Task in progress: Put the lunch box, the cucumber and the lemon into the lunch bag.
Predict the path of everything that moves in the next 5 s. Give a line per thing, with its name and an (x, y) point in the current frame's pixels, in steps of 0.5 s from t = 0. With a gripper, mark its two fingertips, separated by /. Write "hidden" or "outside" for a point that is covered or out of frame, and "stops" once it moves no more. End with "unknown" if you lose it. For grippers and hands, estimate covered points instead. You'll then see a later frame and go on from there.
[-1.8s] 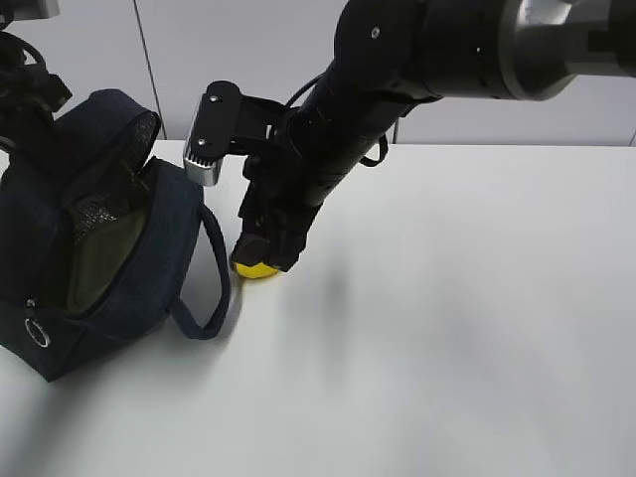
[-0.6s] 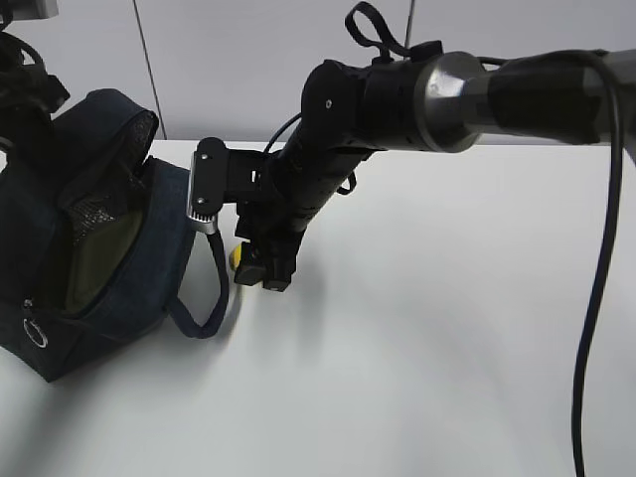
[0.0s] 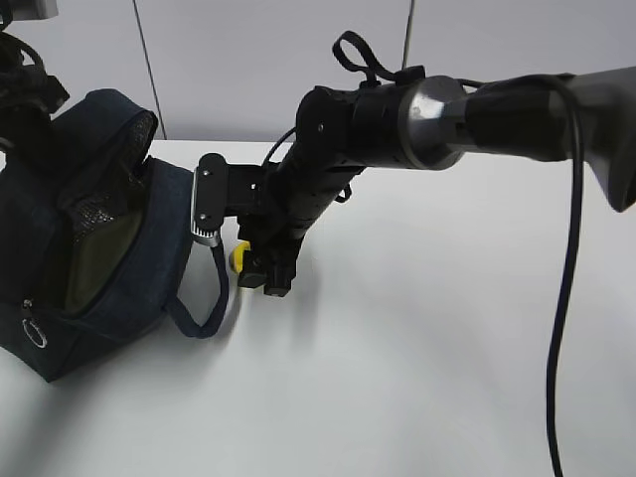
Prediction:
yellow lemon: (256, 258) (256, 260) (257, 261) (259, 265) (260, 270) (261, 276) (271, 267) (249, 226) (205, 189) (126, 190) (113, 221)
robot's right gripper: (245, 282)/(245, 242) (243, 273)/(242, 234) (249, 281)/(248, 242) (250, 282)/(249, 244) (256, 293)/(255, 257) (260, 296)/(259, 268) (270, 288)/(276, 264) (256, 246)/(270, 233) (186, 191)/(205, 187) (82, 190)/(110, 184) (92, 231)/(119, 225)

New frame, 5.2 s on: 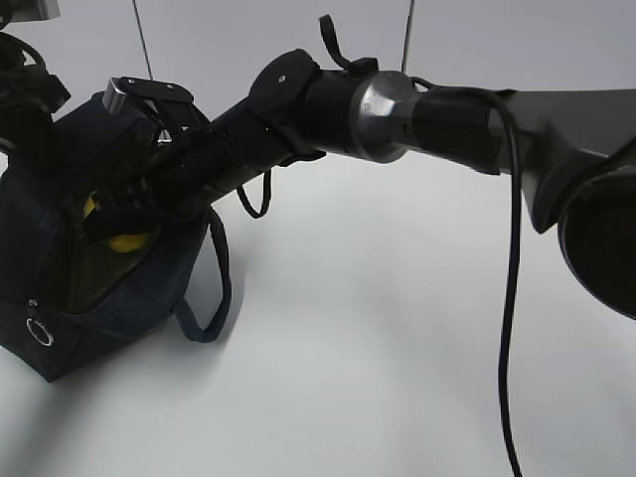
yellow lemon: (118, 221) (59, 273) (61, 283) (62, 288) stops
robot's right gripper: (90, 230)/(122, 223) (87, 234)/(124, 225) (202, 191)/(228, 184) (234, 177)/(257, 177) (222, 172)/(243, 175) (235, 123)/(254, 123) (250, 53)/(268, 52) (287, 95)/(306, 92) (233, 158)/(263, 167) (197, 217)/(223, 240) (162, 264)/(193, 280)

